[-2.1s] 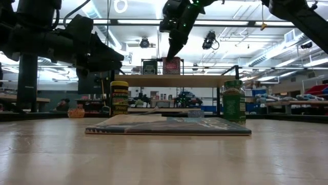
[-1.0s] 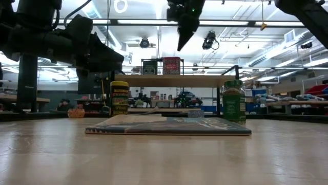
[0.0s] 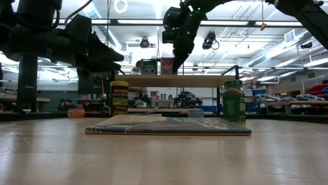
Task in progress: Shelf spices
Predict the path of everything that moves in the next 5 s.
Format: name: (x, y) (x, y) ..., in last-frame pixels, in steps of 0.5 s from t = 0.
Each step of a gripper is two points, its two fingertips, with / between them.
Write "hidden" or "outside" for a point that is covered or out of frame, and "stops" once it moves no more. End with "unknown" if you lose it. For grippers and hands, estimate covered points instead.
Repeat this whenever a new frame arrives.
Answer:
robot's left gripper: (120, 67)/(123, 58) (120, 67)/(123, 59) (120, 67)/(123, 59) (120, 68)/(123, 60) (120, 68)/(123, 60) (119, 70)/(123, 62) (119, 73)/(122, 66) (118, 73)/(122, 66) (145, 47)/(152, 43) (121, 43)/(125, 42) (120, 72)/(121, 73)
robot's right gripper: (174, 71)/(174, 71) (167, 68)/(167, 68) (164, 67)/(164, 67) (163, 66)/(163, 66) (162, 65)/(162, 65) (156, 60)/(156, 60) (170, 18)/(170, 18) (195, 2)/(195, 2) (216, 15)/(216, 15) (219, 15)/(219, 17) (219, 11)/(216, 15)

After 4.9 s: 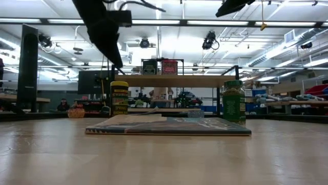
yellow-lidded spice jar: (119, 101) (119, 101) (120, 101) (120, 101) (121, 101) (131, 79) (167, 37) (176, 46) (186, 54) (190, 59) (190, 60)
robot's left gripper: (120, 67)/(121, 67) (118, 83)/(122, 84) (120, 89)/(127, 88) (119, 102)/(127, 102) (123, 103)/(128, 102) (132, 82)/(138, 79) (167, 37)/(173, 32) (189, 47)/(196, 44) (191, 57)/(198, 54) (190, 58)/(196, 55) (188, 64)/(194, 61)
robot's right gripper: (219, 12)/(216, 16) (220, 12)/(217, 16) (220, 12)/(218, 16) (220, 12)/(218, 16) (220, 13)/(218, 16) (221, 13)/(218, 16) (218, 10)/(216, 14) (224, 5)/(223, 8) (230, 1)/(228, 4) stops

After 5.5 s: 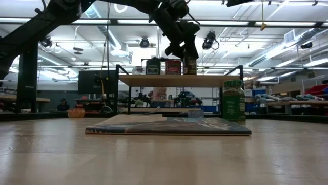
robot's left gripper: (191, 62)/(198, 58) (194, 53)/(201, 49) (194, 53)/(201, 48) (195, 47)/(204, 41) (194, 46)/(198, 43) (193, 49)/(194, 49) (197, 42)/(198, 42) (197, 51)/(197, 51) (197, 47)/(197, 47) (197, 46)/(197, 46) (196, 41)/(197, 40)

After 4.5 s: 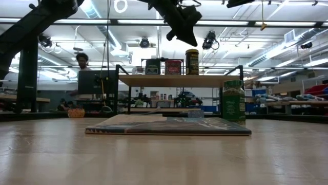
robot's left gripper: (197, 46)/(197, 46) (196, 41)/(197, 40) (191, 59)/(192, 58) (189, 66)/(190, 66) (188, 65)/(189, 65) (188, 65)/(189, 65) (192, 63)/(193, 63) (190, 62)/(191, 62) (182, 10)/(183, 9) outside outside

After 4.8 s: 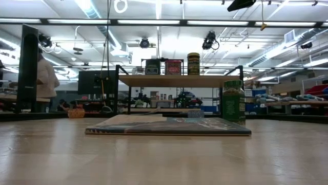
green-lidded herb jar: (234, 103) (234, 103) (234, 103) (234, 103) (234, 103) (234, 103) (234, 103) (234, 103) (234, 103) (234, 103) (228, 88)
robot's left gripper: outside (122, 31)/(122, 30) (115, 49)/(115, 47) (107, 69)/(107, 68) (106, 75)/(107, 74) stops
robot's right gripper: (232, 6)/(228, 11) (232, 10)/(227, 14) (216, 22)/(213, 26) (214, 28)/(215, 37) (210, 55)/(215, 60) (223, 60)/(227, 65) (236, 74)/(240, 78) (227, 74)/(233, 79) (229, 82)/(235, 86) (229, 97)/(234, 98) (230, 95)/(234, 97)

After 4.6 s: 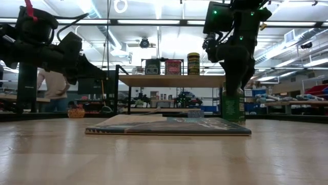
green-lidded herb jar: (234, 103) (226, 84) (218, 65) (211, 46) (211, 57) (211, 65) (209, 65) (207, 65) (206, 65) stops
robot's right gripper: (229, 96)/(234, 97) (231, 92)/(235, 94) (212, 47)/(215, 52) (207, 38)/(213, 42) (209, 46)/(216, 49) (206, 61)/(213, 62) (204, 61)/(212, 62) (202, 59)/(211, 61) (201, 52)/(210, 54) stops

